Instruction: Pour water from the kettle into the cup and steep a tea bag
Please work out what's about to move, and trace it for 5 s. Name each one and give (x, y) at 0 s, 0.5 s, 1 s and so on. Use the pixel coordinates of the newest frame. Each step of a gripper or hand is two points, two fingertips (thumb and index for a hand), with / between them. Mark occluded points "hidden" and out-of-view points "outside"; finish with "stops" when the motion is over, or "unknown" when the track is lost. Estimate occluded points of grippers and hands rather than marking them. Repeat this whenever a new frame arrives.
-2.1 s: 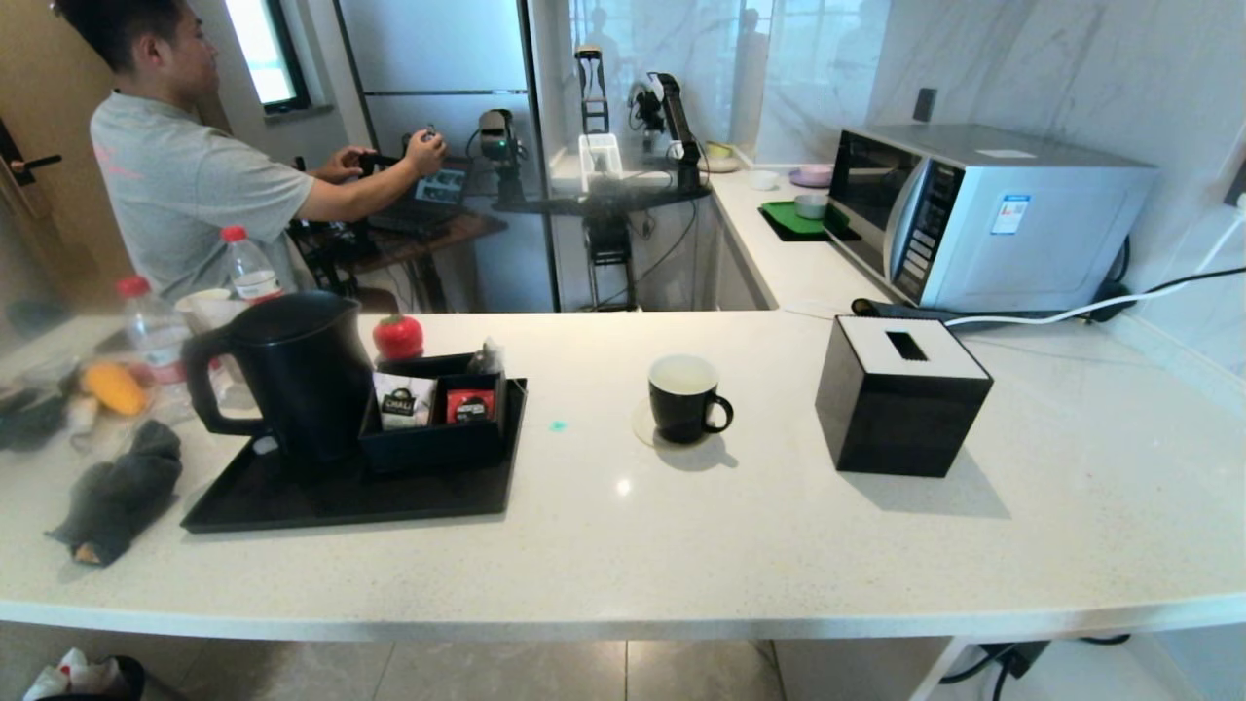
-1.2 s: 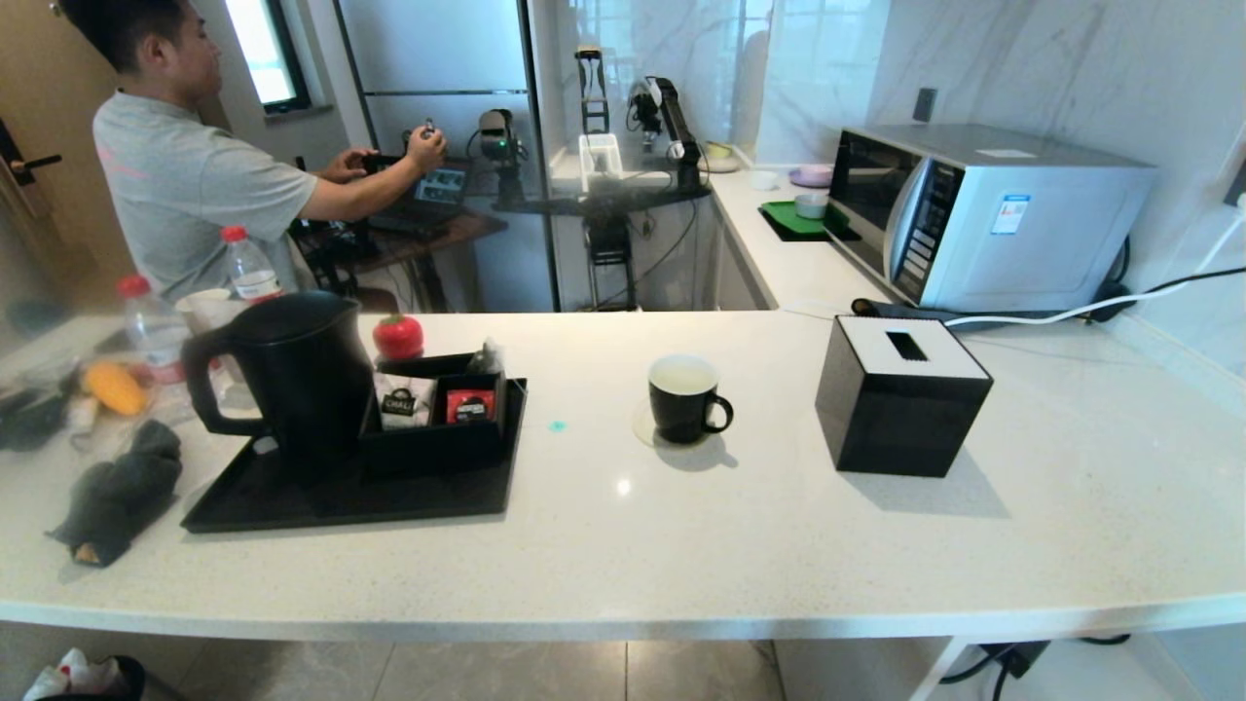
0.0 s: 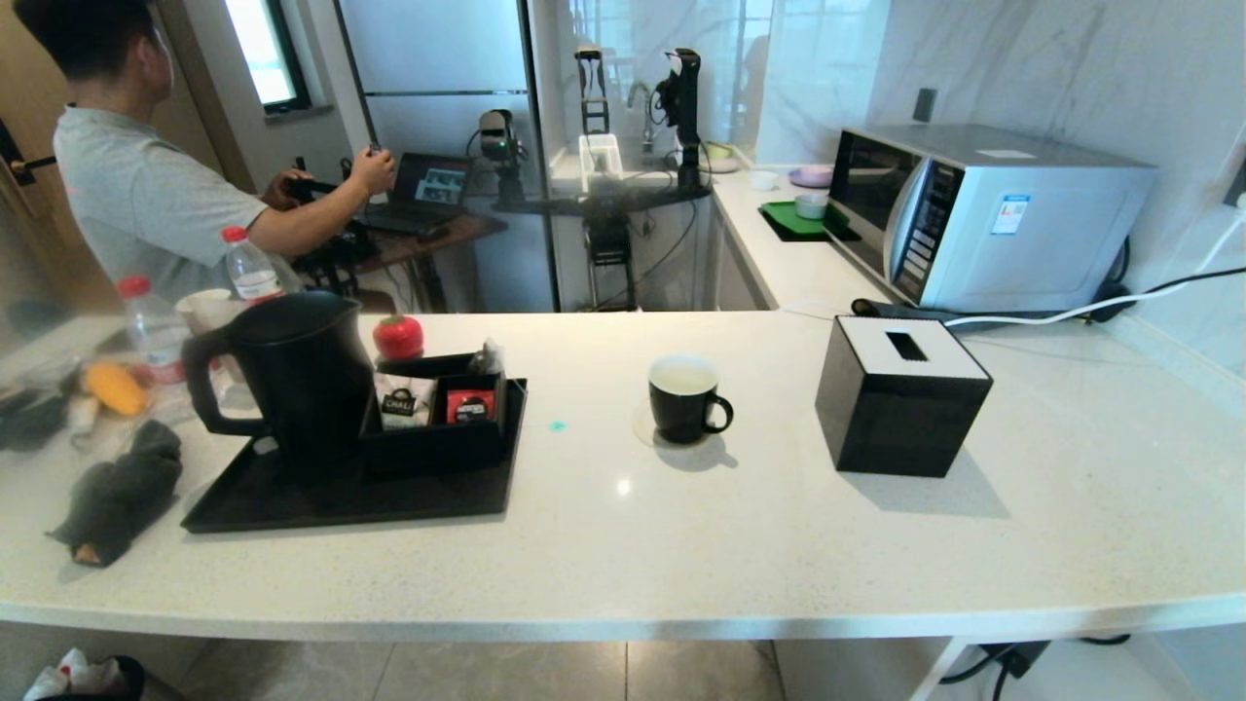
human hand on the right: (374, 152)/(391, 156) (350, 168)/(369, 170) (345, 172)/(364, 176) (352, 175)/(369, 182) (357, 186)/(378, 195) (332, 175)/(349, 171) (336, 176)/(353, 170) (347, 185)/(363, 176) (345, 185)/(361, 175) (332, 173)/(347, 162) (315, 157)/(329, 144)
human hand on the left: (296, 189)/(308, 175) (288, 214)/(300, 206) outside (284, 228)/(296, 222) (285, 229)/(298, 224) outside outside outside outside outside outside
robot's left gripper: outside outside outside (91, 437)/(137, 428) (61, 474)/(159, 448) (69, 445)/(180, 416) (82, 430)/(193, 401) (89, 423)/(199, 395) (108, 400)/(216, 374) (94, 399)/(201, 378) (103, 402)/(205, 385)

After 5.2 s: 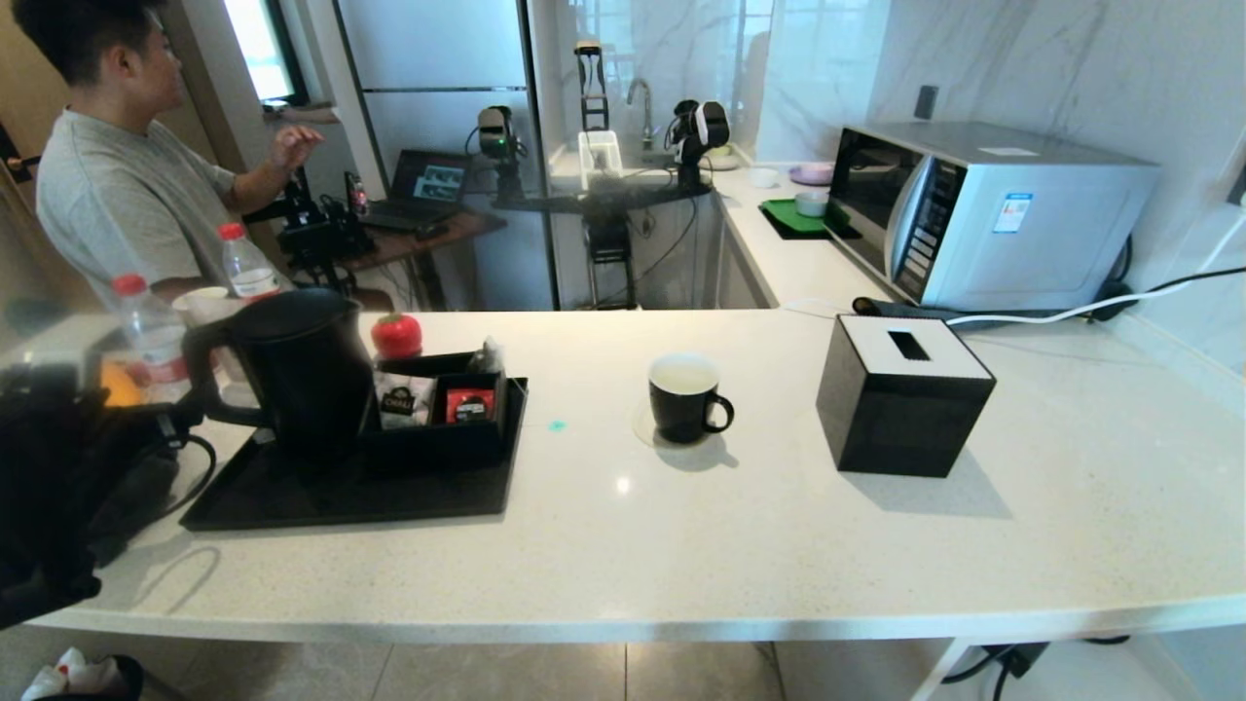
black electric kettle: (292, 376) (292, 376) (295, 374) (297, 374) (298, 374) (298, 374) (295, 376) (289, 377) (278, 372) (265, 352) (249, 341)
human hand on the right: (308, 150)/(321, 136) (187, 95)/(183, 83) (183, 91)/(179, 79) (185, 113)/(180, 102) (182, 161)/(166, 153) (182, 200)/(163, 194) outside outside outside outside outside
robot's left gripper: (110, 395)/(209, 379) (136, 375)/(231, 363) (149, 350)/(242, 341) (145, 336)/(238, 328) (152, 331)/(246, 332) (172, 334)/(235, 335) (195, 338)/(218, 338) (195, 337)/(217, 337) (177, 323)/(201, 322) (152, 294)/(177, 293) (122, 276)/(149, 276)

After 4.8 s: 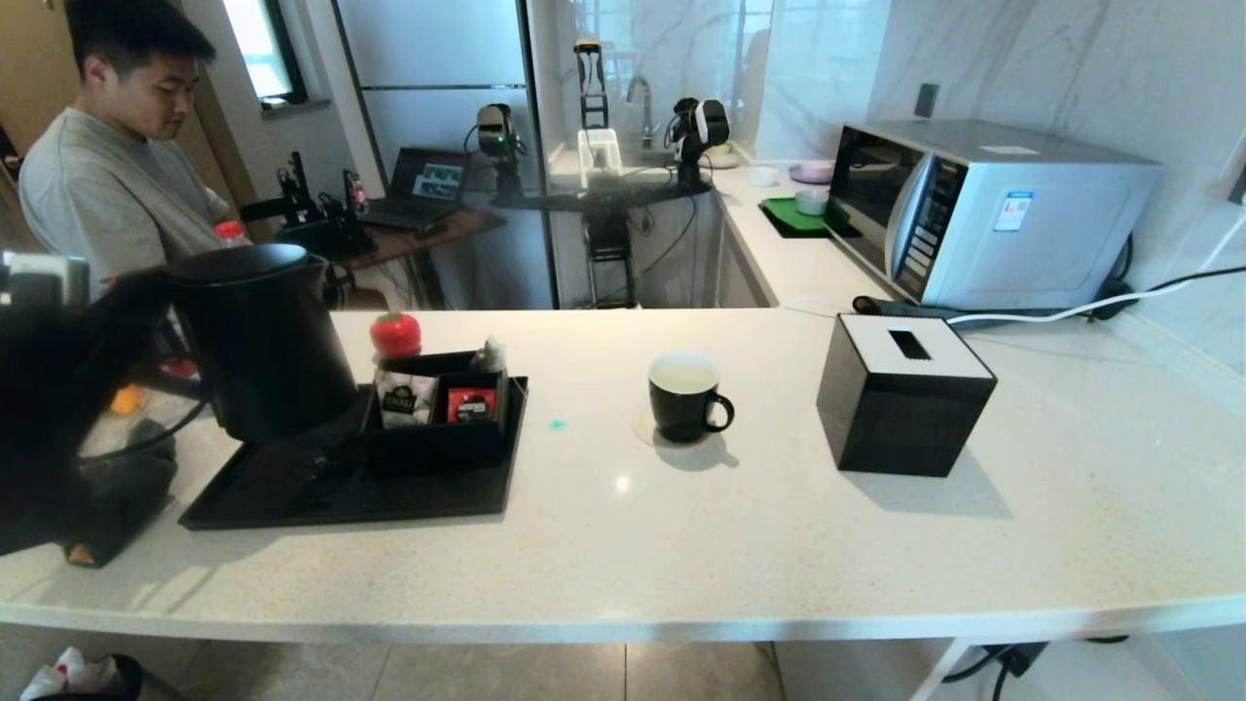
black electric kettle: (257, 341) (241, 341) (257, 349) (316, 342) (380, 335) (482, 349) (535, 355) (552, 364) (556, 363) stops
robot's left gripper: (136, 281)/(162, 281) (111, 273)/(139, 273) (122, 272)/(152, 273) (180, 246)/(210, 248) (251, 225)/(281, 229) (357, 243)/(388, 248) (422, 265)/(450, 272) (446, 267)/(472, 274) (465, 272)/(490, 279) (479, 271)/(502, 280) (488, 267)/(509, 277)

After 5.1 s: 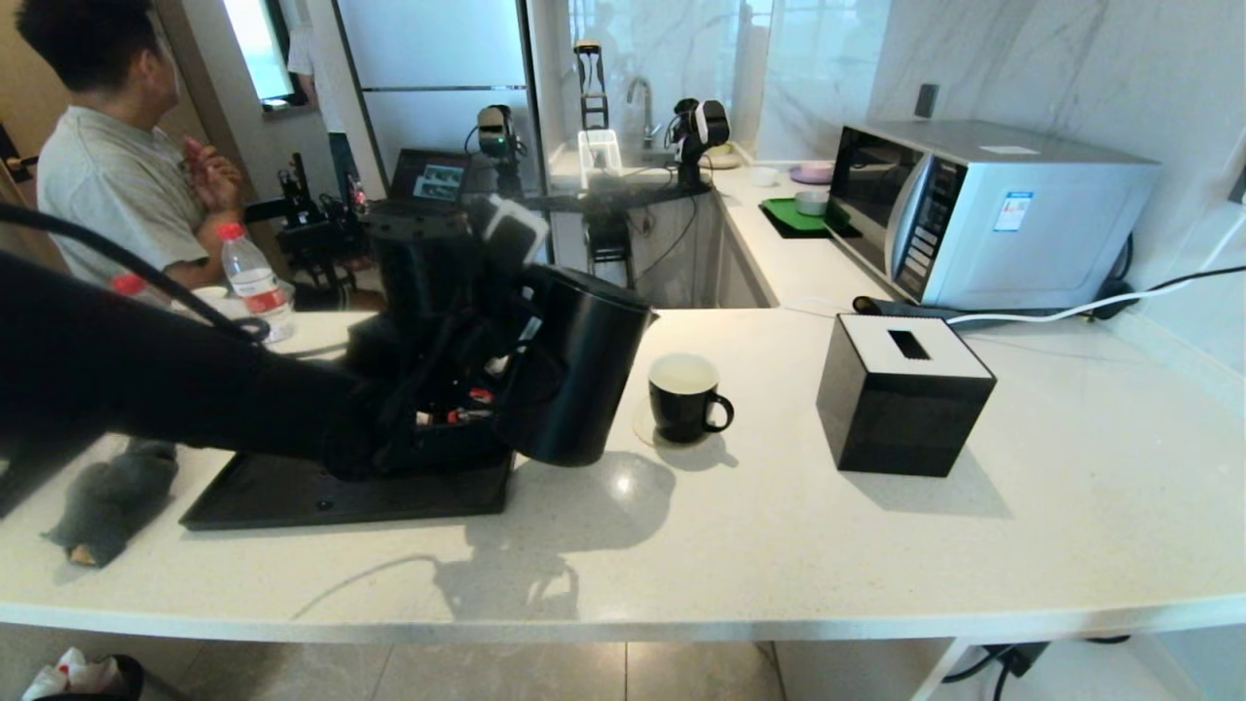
human hand on the right: (199, 154)/(187, 138) (206, 152)/(207, 140) (206, 155)/(224, 149) (217, 150)/(237, 138) (240, 162)/(265, 154) (245, 169)/(269, 167) (245, 171)/(267, 167) (299, 171)/(324, 174) (345, 183)/(366, 187) (348, 183)/(368, 185) (355, 178)/(370, 180)
human hand on the left: (202, 152)/(218, 154) (210, 150)/(229, 150) (212, 153)/(238, 154) (220, 149)/(251, 141) (230, 162)/(258, 156) (232, 171)/(257, 163) (233, 171)/(259, 162) outside outside outside outside
robot's left gripper: (490, 266)/(512, 276) (499, 266)/(519, 277) (511, 265)/(530, 278) (514, 271)/(532, 285) (521, 262)/(538, 276) (525, 259)/(540, 273) (525, 248)/(539, 263) (537, 241)/(550, 258) (546, 244)/(559, 261) (555, 247)/(567, 264) (560, 247)/(571, 265)

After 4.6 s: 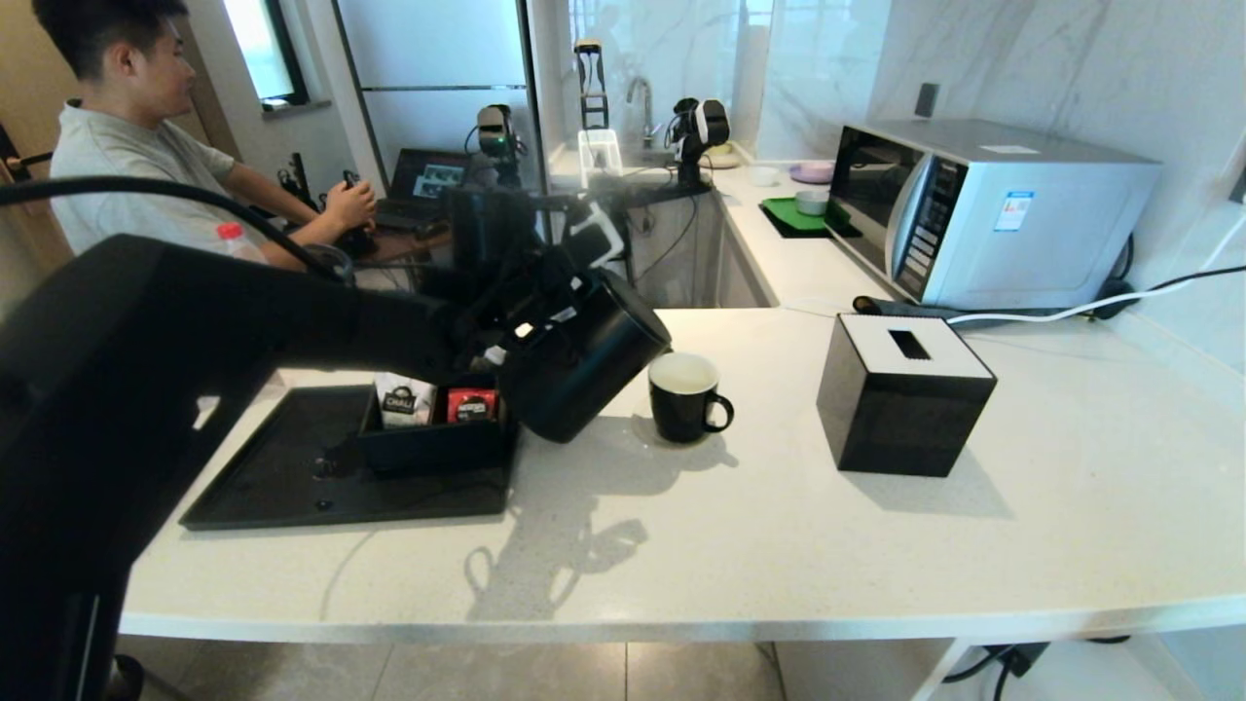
human hand on the right: (349, 183)/(368, 185) (356, 177)/(370, 179) (349, 179)/(366, 183) (349, 183)/(367, 185) (348, 184)/(367, 187) (351, 187)/(369, 189) (356, 174)/(374, 175) (367, 148)/(385, 151) (386, 128)/(404, 132) (405, 115)/(422, 119) (423, 119)/(438, 123)

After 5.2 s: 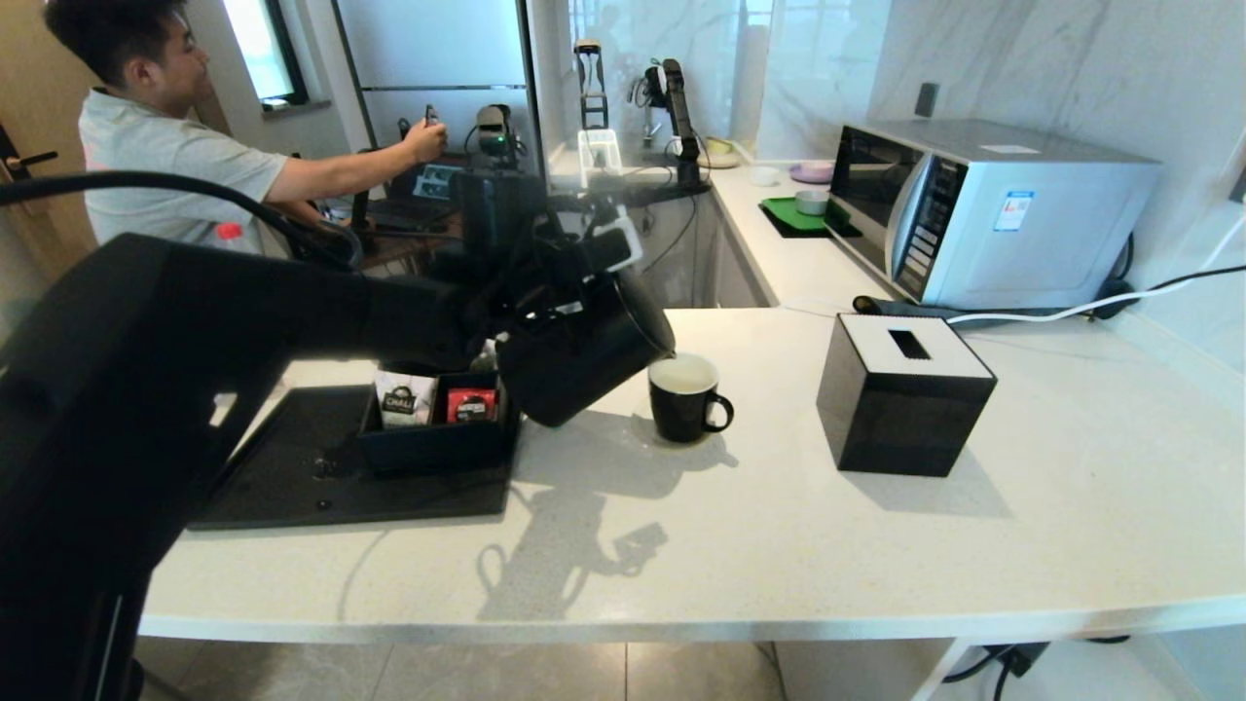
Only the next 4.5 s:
black electric kettle: (578, 341) (578, 341) (580, 341) (586, 332) (558, 304) (528, 276) (469, 252) (327, 244) (197, 275) (178, 357)
human hand on the right: (428, 123)/(444, 127) (432, 126)/(449, 130) (428, 123)/(444, 127) (399, 119)/(413, 116) outside outside outside outside (417, 180)/(440, 177) (413, 174)/(434, 168)
robot's left gripper: (574, 233)/(582, 252) (574, 233)/(582, 251) (575, 232)/(583, 251) (570, 224)/(580, 242) (549, 233)/(563, 249) (495, 194)/(515, 207) (369, 143)/(397, 151) (170, 153)/(207, 158) outside/(29, 197) (0, 300)/(41, 297)

